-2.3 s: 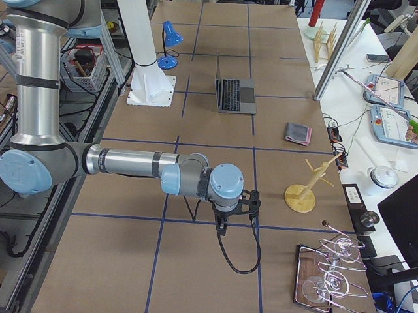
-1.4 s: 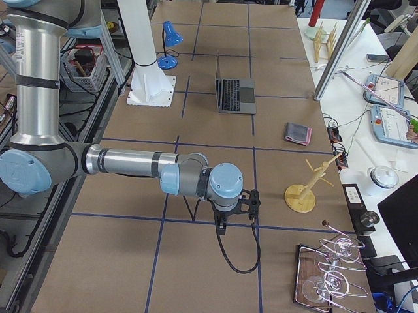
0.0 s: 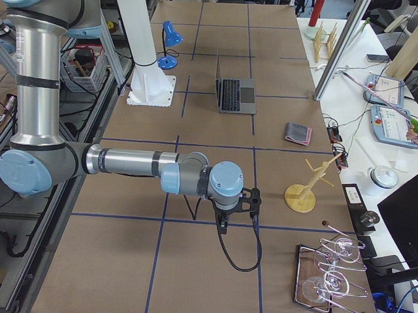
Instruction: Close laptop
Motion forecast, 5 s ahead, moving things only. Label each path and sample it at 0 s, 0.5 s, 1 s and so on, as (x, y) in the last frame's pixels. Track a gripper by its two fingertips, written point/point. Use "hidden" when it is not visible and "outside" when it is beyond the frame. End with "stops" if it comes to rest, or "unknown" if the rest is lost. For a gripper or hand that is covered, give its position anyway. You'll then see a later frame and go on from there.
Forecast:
left gripper: (222, 234)/(222, 232) (224, 228)/(224, 226) (228, 213)/(228, 211) (231, 192)/(231, 190) (235, 171)/(235, 169) (225, 145)/(225, 144) (213, 119)/(213, 117) (201, 93)/(201, 91) (204, 86)/(204, 85) (209, 84)/(209, 83) (215, 82)/(215, 81)
right gripper: outside outside outside outside (217, 25)/(217, 24) (213, 34)/(213, 32) (208, 43)/(208, 42) (203, 52)/(203, 51) (204, 56)/(204, 55) (208, 58)/(208, 57) (211, 60)/(211, 59)

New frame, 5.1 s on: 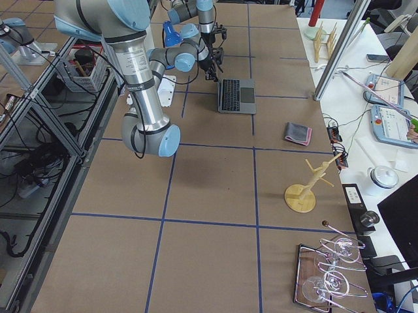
left gripper: (216, 82)/(216, 80) (224, 83)/(224, 81) (232, 84)/(232, 82) (240, 88)/(240, 87) (245, 91)/(245, 89) (249, 93)/(249, 91) (251, 93)/(251, 92) (251, 100)/(251, 99) (249, 112)/(249, 111) (247, 128)/(247, 127) (247, 163)/(247, 161)
right gripper: (212, 61)/(212, 59) (220, 61)/(220, 60) (229, 62)/(229, 60) (238, 65)/(238, 64) (244, 70)/(244, 69) (247, 77)/(247, 75) (250, 78)/(250, 76) (252, 70)/(252, 69) (254, 59)/(254, 58) (255, 47)/(255, 45) (250, 27)/(250, 26)

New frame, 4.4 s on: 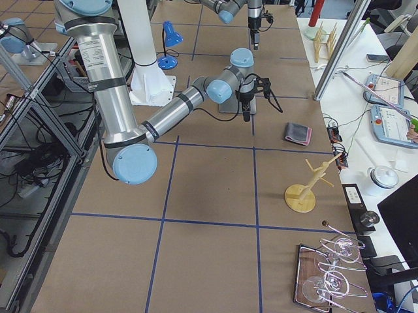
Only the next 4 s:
left gripper: (247, 122)/(247, 121) (247, 157)/(247, 155) (241, 189)/(241, 187) (234, 206)/(234, 204) (227, 220)/(227, 218) (220, 235)/(220, 233) (219, 239)/(219, 238) (219, 241)/(219, 239) (220, 243)/(220, 241)
right gripper: (256, 50)/(256, 49) (250, 30)/(250, 28) outside outside outside outside outside outside outside

